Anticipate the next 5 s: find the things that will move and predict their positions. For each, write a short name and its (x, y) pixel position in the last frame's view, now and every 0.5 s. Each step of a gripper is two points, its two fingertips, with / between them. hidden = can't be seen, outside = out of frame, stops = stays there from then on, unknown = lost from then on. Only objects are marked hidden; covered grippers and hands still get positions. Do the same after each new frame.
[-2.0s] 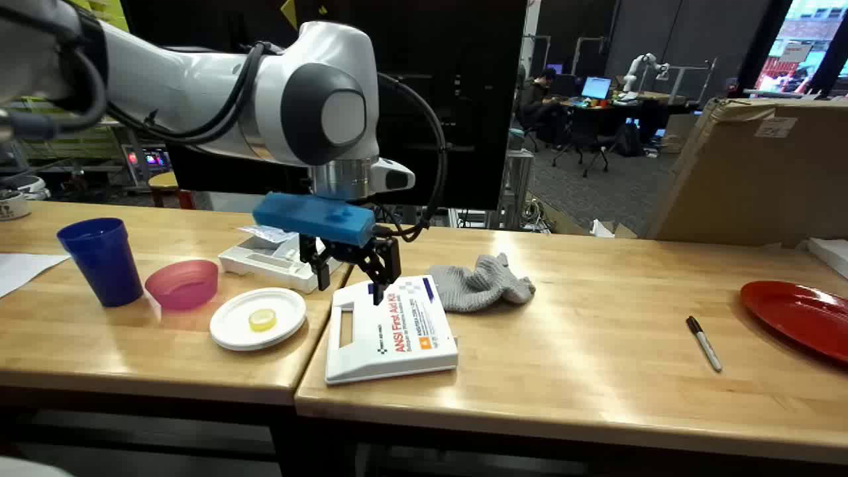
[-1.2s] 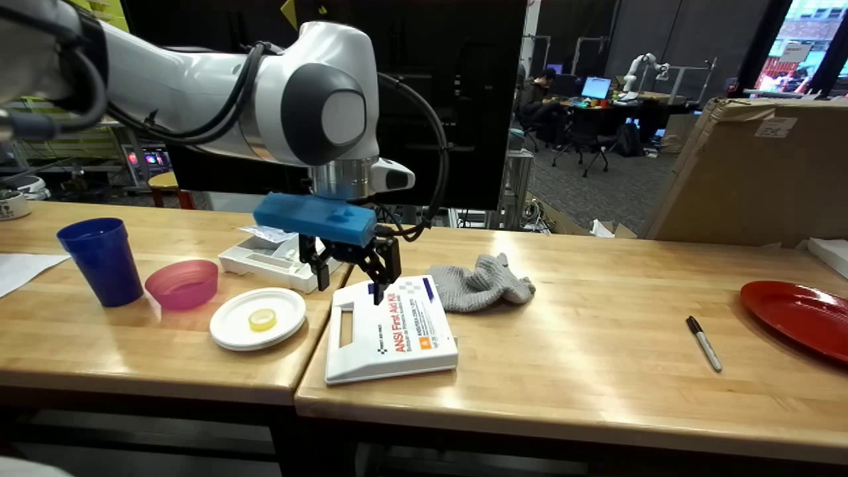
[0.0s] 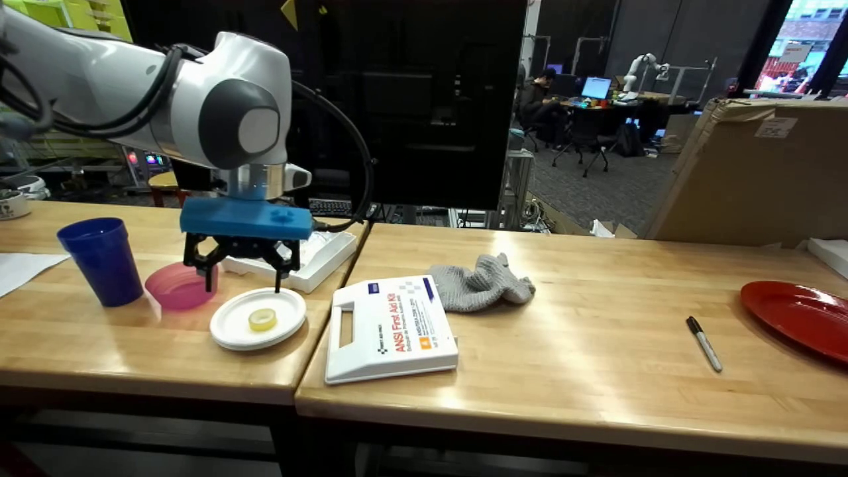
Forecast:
gripper: (276, 291)/(215, 290) (254, 292)/(191, 295) (255, 293)/(192, 298) (262, 305)/(203, 310) (259, 309)/(201, 313) (260, 313)/(202, 316) (260, 316)/(202, 319) stops

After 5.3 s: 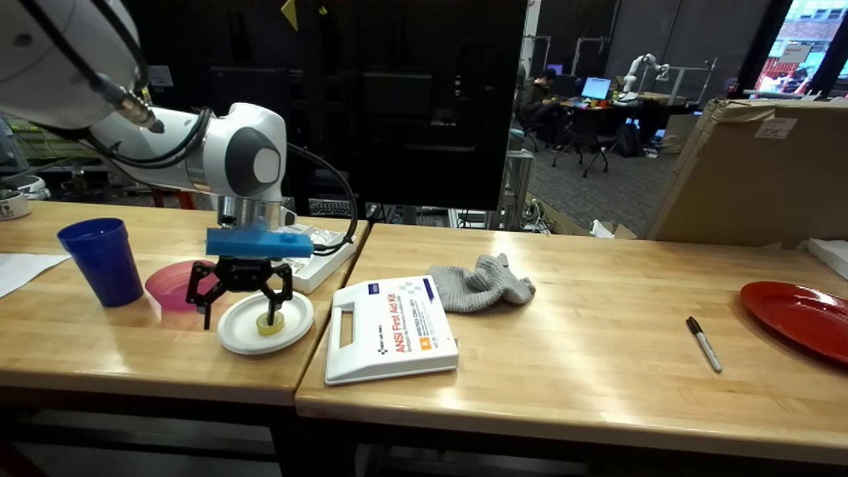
yellowish tape roll: (270, 323) (265, 326) (260, 329) (255, 330) (253, 322) (249, 312) (248, 293) (258, 282) (294, 280) (310, 283) (323, 289)
gripper: (268, 324)/(210, 327) (267, 326)/(209, 330) (254, 331)/(224, 333) (249, 334)/(243, 334) (252, 331)/(245, 331) (241, 316)/(234, 316) (240, 293)/(234, 293) (249, 285)/(242, 284) (284, 281)/(278, 281) (303, 288)/(297, 289) (319, 292)/(313, 294)

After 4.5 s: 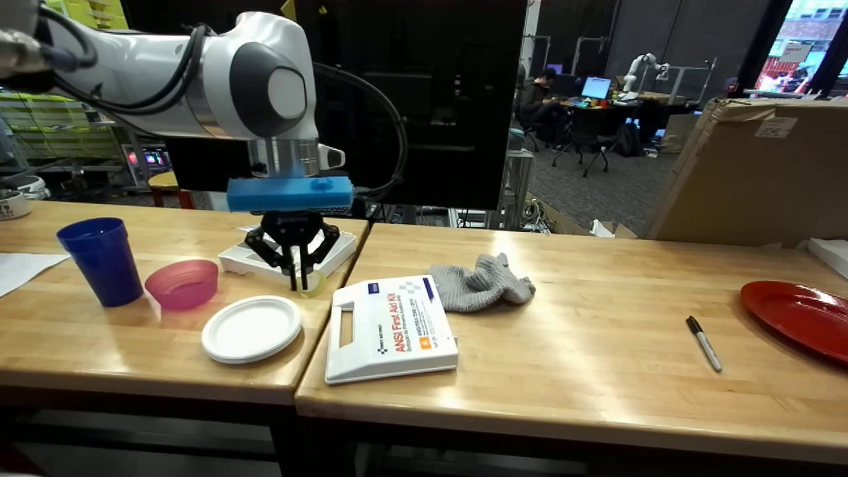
yellowish tape roll: (311, 284) (324, 290) (328, 295) (320, 297) (303, 292) (297, 300) (290, 309) (286, 314) stops
gripper: (304, 288)/(297, 289) (319, 293)/(313, 294) (327, 300)/(321, 302) (314, 301)/(309, 302) (293, 293)/(287, 294) (282, 293)/(276, 293) (282, 301)/(277, 300) (290, 295)/(285, 295) (319, 305)/(314, 304) (318, 304)/(301, 306) (313, 296)/(267, 302)

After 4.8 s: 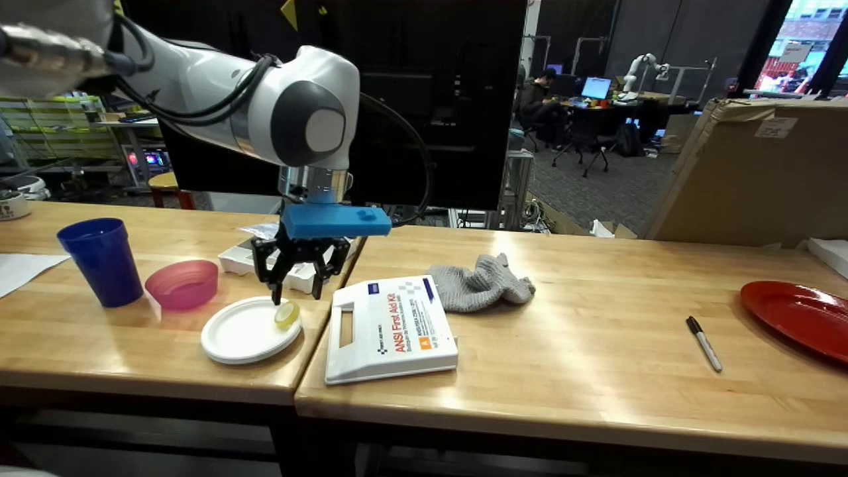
gripper: (314, 298)/(279, 303) (315, 295)/(261, 302) (301, 300)/(249, 306) (297, 304)/(247, 311) (299, 295)/(249, 303) (299, 291)/(249, 300) (298, 303)/(250, 310) (284, 314)/(265, 317) (276, 317)/(273, 317) (282, 317)/(253, 322) (285, 315)/(233, 325)

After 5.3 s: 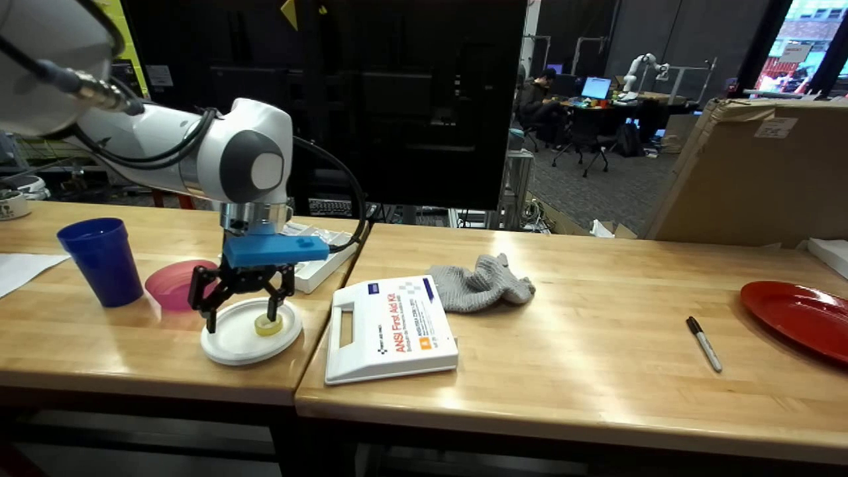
gripper: (270, 320)/(216, 330) (244, 315)/(181, 332) (257, 308)/(198, 328) (263, 307)/(204, 324) (261, 313)/(201, 328) (257, 320)/(198, 334) (258, 325)/(200, 339) (259, 320)/(201, 334) (266, 321)/(209, 333) (270, 324)/(213, 336) (265, 326)/(226, 334)

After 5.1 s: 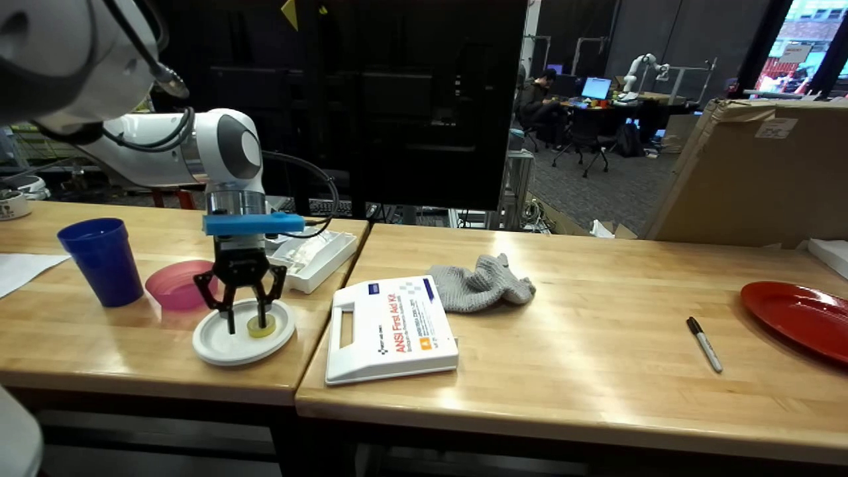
gripper: (262, 327)/(233, 333) (251, 330)/(245, 331) (255, 329)/(240, 331) (255, 329)/(249, 330) (261, 328)/(260, 328) (272, 322)/(248, 323) (280, 315)/(226, 315) (256, 319)/(194, 320) stops

